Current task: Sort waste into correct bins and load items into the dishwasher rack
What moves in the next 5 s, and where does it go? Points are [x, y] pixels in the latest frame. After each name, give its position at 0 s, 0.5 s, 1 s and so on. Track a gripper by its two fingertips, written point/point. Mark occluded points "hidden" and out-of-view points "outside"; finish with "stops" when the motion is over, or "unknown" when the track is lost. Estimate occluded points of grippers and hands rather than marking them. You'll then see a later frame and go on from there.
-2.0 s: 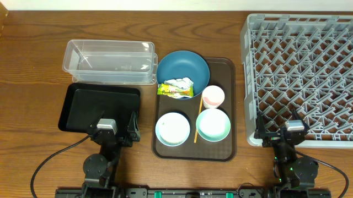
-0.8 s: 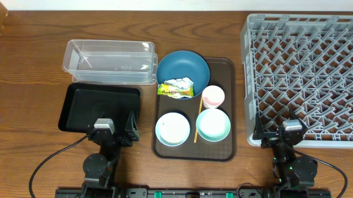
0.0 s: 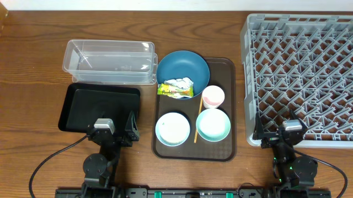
yellow-green snack wrapper: [175, 91] [175, 91] [175, 91] [175, 91] [175, 91] [175, 91] [175, 91] [175, 91] [176, 90] [173, 89] [160, 90]
robot's left gripper: [105, 112]/[132, 113] [106, 113]/[132, 113] [106, 107]/[132, 105] [112, 105]/[139, 102] [120, 88]/[146, 87] [148, 88]/[169, 90] [154, 91]/[167, 92] [155, 91]/[168, 92] [161, 90]/[163, 90] [161, 86]/[162, 86] [147, 63]/[148, 63]
robot's right gripper: [257, 114]/[288, 110] [257, 113]/[286, 112] [261, 110]/[290, 111] [260, 115]/[289, 119] [260, 113]/[290, 116] stops

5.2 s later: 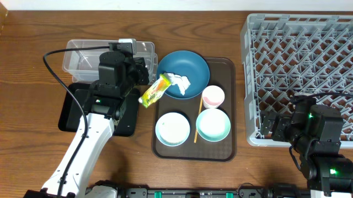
yellow-green snack wrapper: [155, 91] [153, 93] [153, 93] [154, 94] [152, 99] [148, 106] [148, 106] [148, 106] [147, 106] stops
robot's left gripper: [142, 59]/[143, 59] [134, 85]/[151, 85] [141, 91]/[157, 94] [145, 93]/[158, 96] [149, 95]/[155, 97] [149, 97]/[158, 100] [145, 98]/[156, 100] [146, 100]/[158, 102] [146, 100]/[152, 101] [143, 102]/[153, 103] [143, 105]/[150, 106]

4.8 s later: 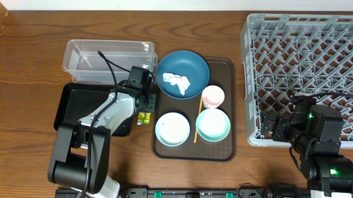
yellow-green snack wrapper: [145, 107] [144, 108] [141, 92] [137, 71] [134, 64] stops
robot's left gripper: [142, 103]/[152, 104] [146, 106]/[147, 106] [141, 84]/[142, 84] [127, 46]/[130, 46] [117, 59]/[131, 59] [118, 90]/[124, 88] [128, 97]/[133, 96] [137, 90]/[141, 88] [132, 91]/[136, 90] [127, 90]/[131, 89] [126, 92]/[130, 91]

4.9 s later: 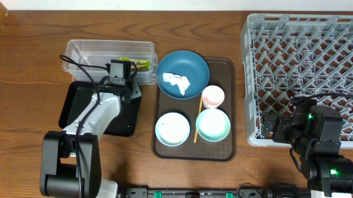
crumpled white napkin: [178, 83] [178, 83] [178, 83] [178, 83] [178, 83] [178, 83] [178, 83] [178, 83] [181, 82] [176, 67] [134, 51]
robot's left gripper: [126, 89]/[130, 88] [126, 98]/[130, 96] [128, 94]/[132, 92] [129, 88]/[133, 86] [126, 93]/[133, 90] [152, 73]/[160, 74] [167, 77]/[177, 80] [172, 81]/[180, 83] [177, 83]/[179, 84] [169, 66]/[169, 66] [127, 52]/[132, 52]

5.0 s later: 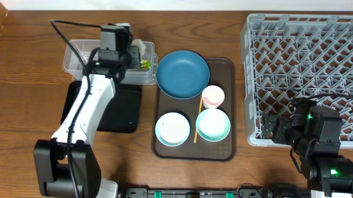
crumpled white napkin: [134, 51] hidden hidden [125, 72] [125, 72] [125, 72] [125, 72] [125, 72] hidden hidden hidden
pink cup: [213, 97] [213, 97] [213, 97] [213, 97] [213, 97] [213, 97] [210, 97] [211, 98] [198, 69] [202, 68] [206, 66]
robot's left gripper: [127, 52]/[132, 52] [142, 63]/[153, 63] [154, 88]/[167, 89] [159, 101]/[172, 103] [187, 83]/[200, 88] [196, 89]/[208, 94] [200, 94]/[203, 96] [202, 92]/[203, 92] [184, 65]/[184, 65] [190, 70]/[190, 69] [193, 69]/[193, 69]
robot's right gripper: [263, 116]/[293, 120] [263, 116]/[293, 120] [263, 116]/[293, 120] [263, 116]/[293, 121] [263, 116]/[293, 121] [263, 116]/[293, 121] [263, 117]/[293, 121] [268, 115]/[299, 120] [251, 102]/[279, 101] [226, 104]/[239, 88] [226, 95]/[237, 72]

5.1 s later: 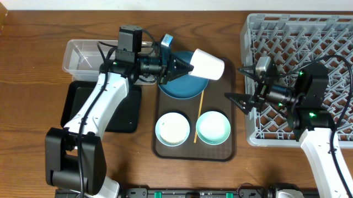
pink cup: [207, 65] [210, 64] [214, 63] [216, 62] [217, 63] [216, 65] [217, 68] [218, 73] [229, 81] [271, 84] [325, 92]
robot's left gripper: [193, 68]/[193, 68] [199, 70]/[199, 69] [201, 71]/[201, 71] [202, 69]/[202, 69] [203, 70]/[203, 70] [203, 70]/[203, 70] [201, 68]/[202, 67] [181, 85]/[182, 84] [156, 80]/[157, 80] [144, 83]/[144, 83] [143, 83]/[143, 83]
robot's right gripper: [225, 93]/[236, 70] [215, 88]/[226, 64] [217, 80]/[231, 56] [219, 78]/[232, 54] [218, 82]/[226, 56] [218, 80]/[225, 59] [218, 83]/[224, 67] [220, 84]/[227, 74] [231, 91]/[242, 87] [272, 95]/[289, 95] [321, 93]/[338, 101]

